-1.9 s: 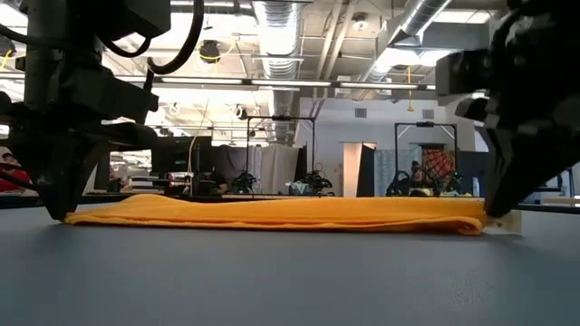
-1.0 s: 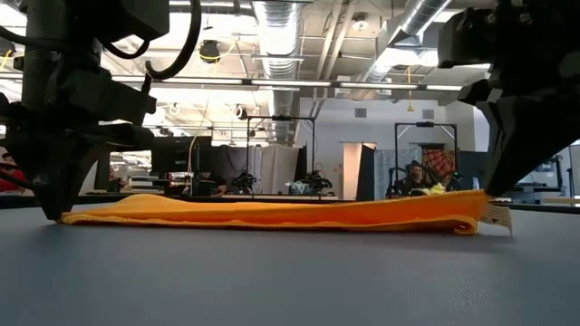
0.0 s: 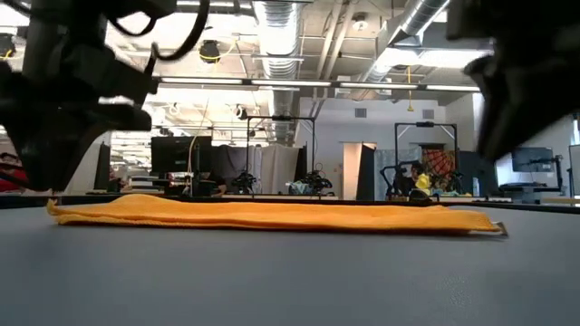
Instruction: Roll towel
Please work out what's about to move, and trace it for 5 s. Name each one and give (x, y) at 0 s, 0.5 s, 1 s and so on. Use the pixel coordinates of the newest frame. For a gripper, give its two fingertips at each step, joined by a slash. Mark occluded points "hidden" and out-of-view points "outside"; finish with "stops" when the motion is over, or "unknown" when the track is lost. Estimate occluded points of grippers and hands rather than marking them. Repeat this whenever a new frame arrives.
orange towel: (274, 216) (274, 216) (274, 216) (275, 216) (276, 216) (279, 155) (277, 146) (268, 218) (270, 225) stops
robot's left gripper: (54, 189)/(42, 189) (166, 155)/(161, 155) (167, 195)/(155, 195) (148, 225)/(135, 227) (131, 217)/(131, 217) (171, 111)/(171, 111) (147, 129)/(147, 129) (9, 229)/(9, 229) (38, 172)/(16, 173) (92, 196)/(79, 199) (97, 223)/(85, 228)
robot's right gripper: (486, 166)/(474, 159) (418, 172)/(417, 173) (419, 206)/(417, 206) (421, 221)/(418, 219) (427, 222)/(427, 222) (403, 107)/(403, 106) (426, 147)/(426, 147) (551, 275)/(546, 272) (567, 175)/(527, 168) (396, 148)/(388, 148) (395, 235)/(395, 235)

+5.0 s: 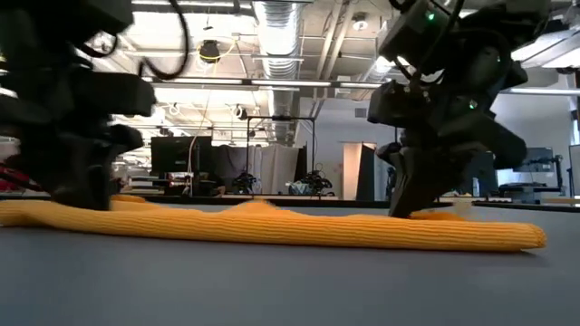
orange towel: (270, 225) (289, 230) (304, 233) (304, 233) (304, 233) (318, 232) (337, 230) (337, 226) (332, 226) (304, 226) (281, 225)
robot's left gripper: (97, 223)/(85, 228) (183, 203)/(179, 207) (217, 179)/(214, 177) (184, 198)/(179, 198) (233, 133)/(229, 132) (206, 102)/(194, 99) (196, 67)/(184, 61) (265, 59)/(252, 54) (277, 202)/(255, 212) (230, 236)/(203, 243) (191, 245)/(164, 252)
robot's right gripper: (395, 235)/(395, 235) (496, 225)/(495, 226) (351, 155)/(351, 156) (242, 195)/(242, 195) (231, 191)/(232, 191) (262, 228)/(263, 228) (364, 217)/(365, 217) (372, 88)/(374, 92) (409, 156)/(409, 155) (378, 198)/(379, 197) (378, 213)/(378, 212)

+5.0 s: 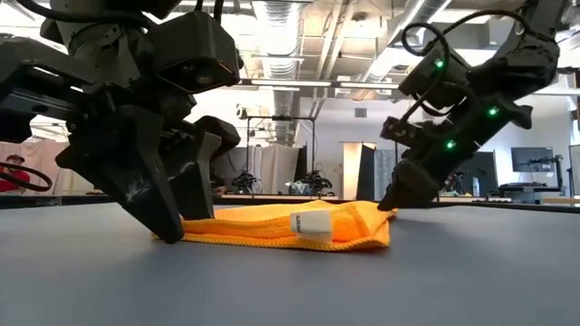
orange towel: (281, 225) (281, 225) (280, 225) (279, 225) (278, 225) (278, 225) (279, 225) (282, 224) (289, 223) (300, 227) (303, 228)
robot's left gripper: (191, 245)/(164, 252) (193, 244)/(165, 252) (230, 158)/(203, 158) (168, 180)/(130, 184) (187, 185)/(154, 193) (188, 185)/(156, 194) (186, 187)/(154, 195) (186, 187)/(155, 195) (187, 186)/(157, 193) (198, 168)/(164, 174) (220, 219)/(184, 240)
robot's right gripper: (378, 213)/(378, 212) (377, 211)/(378, 210) (363, 153)/(364, 155) (380, 134)/(376, 136) (344, 226)/(335, 203) (323, 229)/(321, 212) (339, 238)/(338, 236) (345, 222)/(345, 222) (375, 210)/(374, 209) (414, 259)/(405, 253) (424, 263)/(403, 250)

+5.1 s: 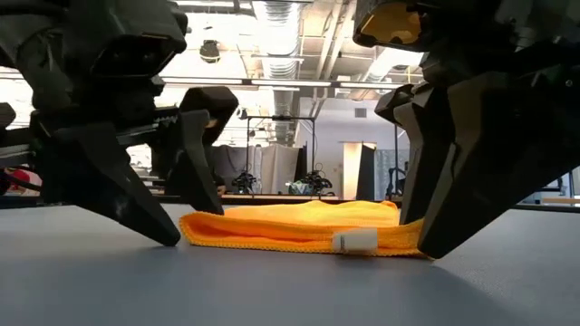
orange towel: (303, 228) (293, 232) (282, 236) (276, 238) (279, 238) (280, 238) (277, 238) (274, 238) (269, 238) (276, 238) (285, 235)
robot's left gripper: (221, 222)/(187, 243) (173, 262)/(170, 263) (117, 239)/(117, 239) (98, 229)/(98, 229) (126, 230)/(118, 233) (159, 222)/(105, 242) (162, 226)/(104, 248) (157, 244)/(131, 255) (104, 247)/(104, 247) (110, 235)/(110, 235) (120, 239)/(119, 239)
robot's right gripper: (425, 264)/(403, 250) (420, 298)/(419, 296) (443, 314)/(443, 314) (435, 314)/(436, 315) (414, 302)/(415, 303) (416, 301)/(417, 302) (417, 300)/(418, 302) (420, 301)/(422, 302) (426, 303)/(428, 305) (430, 302)/(433, 306) (464, 185)/(456, 216)

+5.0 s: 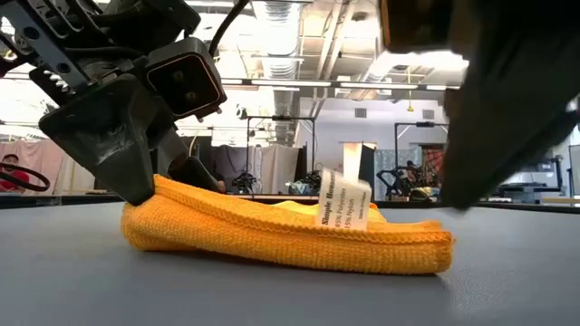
orange towel: (285, 235) (287, 235) (286, 235) (284, 235) (281, 230) (311, 230) (294, 228) (285, 227) (283, 226) (281, 226) (278, 226)
robot's left gripper: (120, 239)/(119, 239) (132, 252)/(132, 252) (134, 260)/(134, 260) (122, 263)/(122, 263) (107, 262)/(107, 262) (171, 254)/(171, 254) (143, 271)/(128, 264) (137, 226)/(116, 215) (166, 161)/(145, 150) (156, 86)/(106, 74) (160, 166)/(111, 166)
robot's right gripper: (464, 185)/(456, 216) (490, 147)/(430, 171) (445, 205)/(407, 205) (426, 299)/(399, 272) (441, 320)/(440, 318) outside outside outside outside outside outside

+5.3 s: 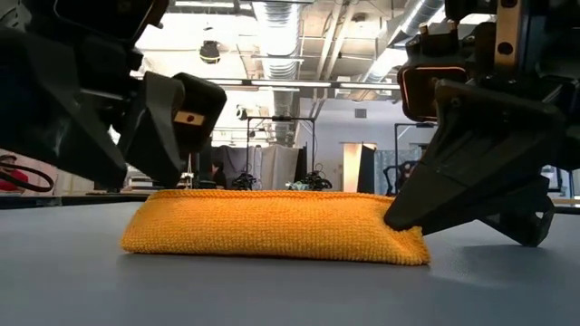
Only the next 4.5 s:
orange towel: (276, 225) (282, 228) (312, 230) (326, 233) (330, 235) (329, 236) (326, 232) (331, 225) (346, 222) (351, 221)
robot's left gripper: (175, 177)/(130, 177) (178, 210)/(141, 214) (174, 223)/(138, 227) (176, 227)/(140, 231) (142, 116)/(86, 108) (194, 232)/(133, 249) (221, 251)/(208, 255) (200, 219)/(199, 219) (201, 250)/(201, 250) (206, 251)/(206, 251)
robot's right gripper: outside outside (444, 290)/(452, 306) (466, 249)/(475, 285) (442, 239)/(460, 278) (447, 241)/(463, 279) (459, 247)/(471, 280) (491, 277)/(492, 280) (520, 258)/(518, 269) outside/(520, 134)

